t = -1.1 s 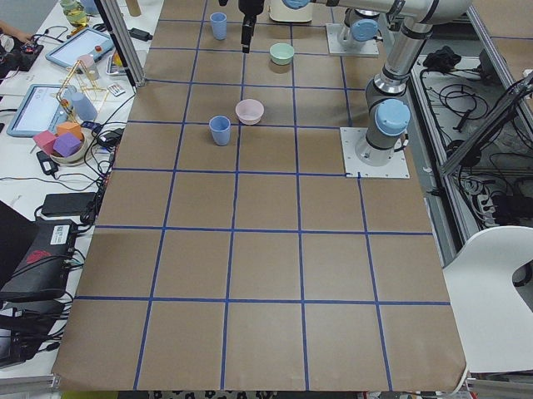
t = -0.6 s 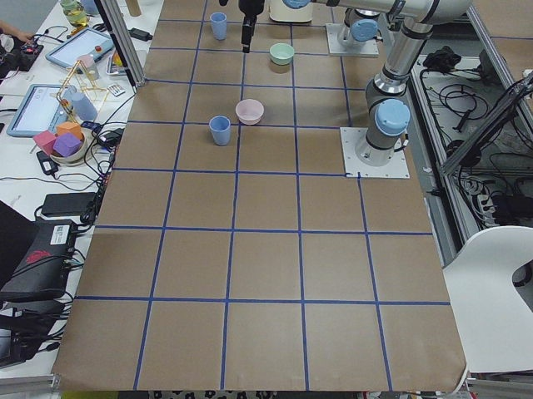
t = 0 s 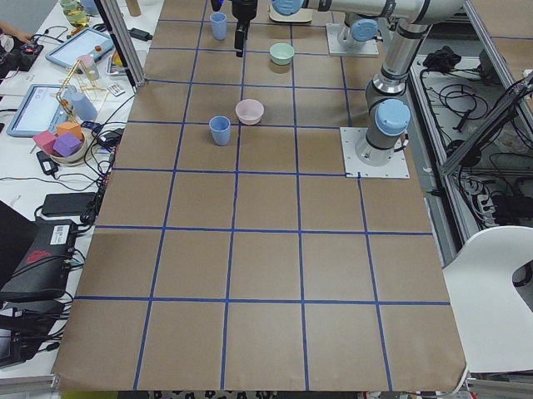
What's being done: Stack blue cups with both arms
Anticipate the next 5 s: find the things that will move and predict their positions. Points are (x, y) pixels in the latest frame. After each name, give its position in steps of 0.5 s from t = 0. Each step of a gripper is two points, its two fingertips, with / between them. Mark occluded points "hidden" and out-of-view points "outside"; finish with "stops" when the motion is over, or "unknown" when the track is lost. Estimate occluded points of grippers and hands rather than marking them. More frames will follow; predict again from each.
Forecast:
blue cup: (220, 131) (220, 131) (220, 131) (218, 119) (214, 93) (215, 82) (218, 78) stops
right gripper: (239, 57)/(240, 52) (230, 85)/(231, 80) (222, 114)/(222, 107) (216, 117)/(216, 112) (214, 89)/(214, 85) (215, 77)/(215, 74) (218, 73)/(218, 69) (224, 66)/(224, 62) (235, 57)/(235, 53) (246, 48)/(246, 44) (251, 46)/(251, 42)

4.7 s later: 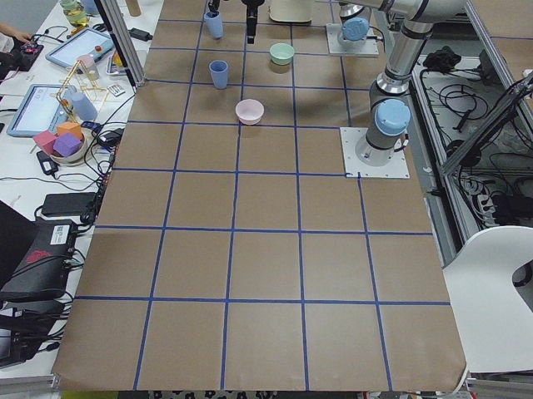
blue cup: (214, 25) (215, 30) (216, 35) (216, 40) (215, 48) (215, 52) (216, 54) (217, 58) (217, 62) stops
left gripper: (213, 17)/(213, 14) (214, 22)/(214, 18) (216, 26)/(216, 23) (216, 31)/(216, 28) (215, 38)/(215, 35) (215, 43)/(215, 40) (216, 45)/(216, 42) (217, 38)/(217, 35) (218, 28)/(218, 24) (219, 22)/(218, 18) outside

